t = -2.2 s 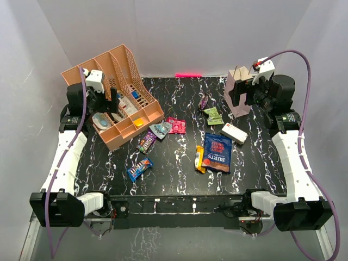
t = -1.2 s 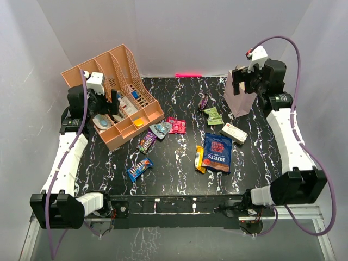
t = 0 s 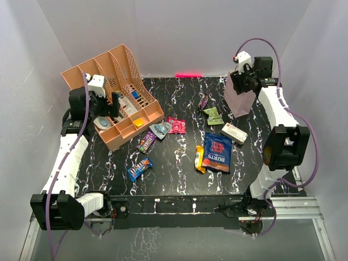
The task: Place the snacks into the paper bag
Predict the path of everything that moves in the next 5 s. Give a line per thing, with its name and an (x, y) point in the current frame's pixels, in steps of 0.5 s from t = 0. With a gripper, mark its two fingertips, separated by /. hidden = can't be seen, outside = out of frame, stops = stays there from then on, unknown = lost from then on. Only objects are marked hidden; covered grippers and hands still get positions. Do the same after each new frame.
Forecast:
pink paper bag: (239, 93) (239, 93) (240, 101) (241, 105) (243, 107) stops
robot's left gripper: (100, 100)/(120, 104) (100, 100)/(120, 104) (100, 100)/(120, 104) (100, 101)/(121, 105) (102, 104)/(121, 108) (105, 107)/(124, 112) (128, 123)/(141, 135) (170, 131)/(179, 142) (195, 140)/(202, 143) (203, 144)/(207, 145) (208, 147)/(209, 147)
robot's right gripper: (235, 88)/(244, 83) (237, 90)/(238, 89) (239, 95)/(240, 95) (240, 106)/(241, 106) (241, 106)/(243, 106) (236, 106)/(244, 105) (232, 101)/(251, 98) (237, 99)/(258, 93) (240, 106)/(261, 101) stops

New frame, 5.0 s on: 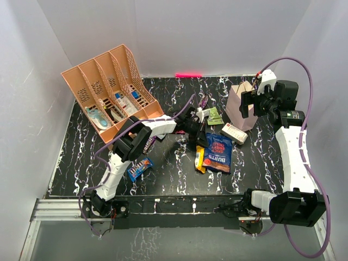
blue Burts crisp packet: (217, 153) (214, 146) (206, 146) (199, 148) (196, 148) (200, 140) (217, 106) (248, 73) (265, 69) (263, 77) (260, 82)
robot's left gripper: (208, 147)/(209, 147) (209, 140)/(209, 140) (198, 137)/(198, 137) (193, 144)/(193, 144) (192, 144)/(192, 145) (192, 142)/(191, 145) (172, 111)/(173, 126) (162, 109)/(166, 125) stops
robot's right gripper: (240, 108)/(261, 102) (233, 112)/(251, 104) (223, 128)/(232, 116) (214, 138)/(218, 126) (206, 142)/(207, 136) (208, 139)/(208, 138) (221, 109)/(222, 108) (264, 66)/(266, 66) (274, 73)/(276, 72) (272, 77)/(274, 77) (269, 82)/(271, 82)

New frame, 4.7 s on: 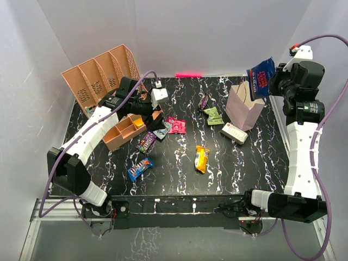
blue Burts crisp packet: (262, 79) (260, 84) (259, 87) (259, 91) (256, 93) (253, 95) (249, 95) (246, 101) (245, 105) stops
robot's left gripper: (161, 110)/(166, 127) (160, 111)/(165, 128) (160, 111)/(165, 128) (160, 111)/(165, 129) (160, 112)/(164, 130) (160, 112)/(165, 130) (160, 112)/(165, 130) (160, 112)/(165, 130) (160, 112)/(165, 130) (156, 112)/(163, 129) (138, 142)/(144, 158)
robot's right gripper: (270, 80)/(272, 80) (268, 82)/(270, 83) (267, 86)/(269, 86) (267, 91)/(268, 91) (262, 94)/(263, 94) (261, 93)/(263, 93) (256, 93)/(258, 92) (252, 94)/(254, 93) (250, 97)/(253, 95) (246, 96)/(257, 92) (238, 89)/(251, 83)

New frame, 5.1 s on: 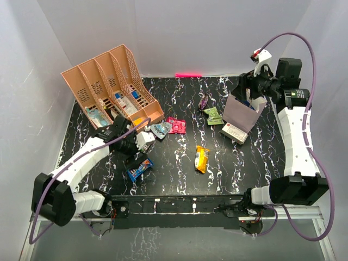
blue M&M's packet: (140, 169) (140, 169) (140, 169) (142, 169) (145, 167) (150, 162) (155, 152) (158, 147) (160, 146) (161, 145) (168, 138)
robot's left gripper: (132, 151)/(139, 168) (131, 158)/(139, 175) (130, 164)/(137, 180) (132, 167)/(137, 178) (136, 167)/(138, 173) (141, 166)/(142, 171) (149, 147)/(151, 152) (151, 148)/(153, 153) (151, 148)/(153, 153) (152, 148)/(153, 153) (150, 143)/(154, 155)
robot's right gripper: (232, 91)/(245, 85) (231, 96)/(245, 90) (227, 96)/(240, 89) (208, 103)/(218, 94) (196, 121)/(203, 113) (184, 138)/(188, 130) (170, 147)/(174, 143) (167, 143)/(170, 139) (165, 142)/(168, 138) (165, 141)/(167, 139) (168, 139)/(169, 138)

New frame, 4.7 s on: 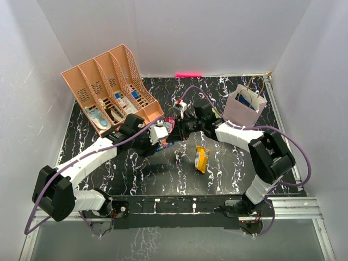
blue M&M's packet: (162, 145) (174, 132) (204, 100) hidden hidden hidden (255, 98) (248, 100) hidden hidden hidden
robot's left gripper: (151, 147)/(154, 153) (146, 138)/(152, 152) (132, 126)/(144, 141) (130, 126)/(143, 140) (131, 125)/(143, 140) (131, 125)/(143, 140) (130, 125)/(143, 140) (131, 125)/(143, 140) (131, 126)/(143, 141) (131, 126)/(143, 141) (132, 130)/(144, 144)
robot's right gripper: (166, 140)/(167, 139) (175, 132)/(176, 131) (210, 97)/(211, 96) (255, 74)/(257, 73) (265, 83)/(267, 82) (264, 87)/(266, 86) (261, 93)/(262, 91) (256, 96)/(257, 95) (253, 98)/(254, 96) (253, 98)/(257, 93) (254, 86)/(265, 77)

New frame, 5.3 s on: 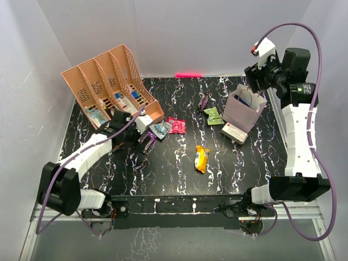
purple M&M's packet: (146, 142) (146, 142) (146, 142) hidden (149, 147) (152, 145) (155, 143) (156, 143) (162, 140) (183, 120) (211, 93)
robot's left gripper: (133, 135)/(144, 149) (139, 143)/(148, 154) (142, 143)/(149, 151) (141, 147)/(144, 152) (140, 149)/(142, 153) (147, 146)/(148, 149) (150, 146)/(151, 150) (152, 146)/(153, 149) (150, 139)/(154, 151) (141, 131)/(149, 145) (134, 126)/(145, 142)
robot's right gripper: (247, 80)/(262, 70) (214, 95)/(225, 85) (213, 103)/(225, 92) (204, 119)/(213, 108) (189, 132)/(195, 123) (171, 142)/(176, 135) (163, 141)/(167, 136) (161, 140)/(163, 138) (164, 137)/(164, 137) (182, 122)/(183, 121) (232, 82)/(234, 80)

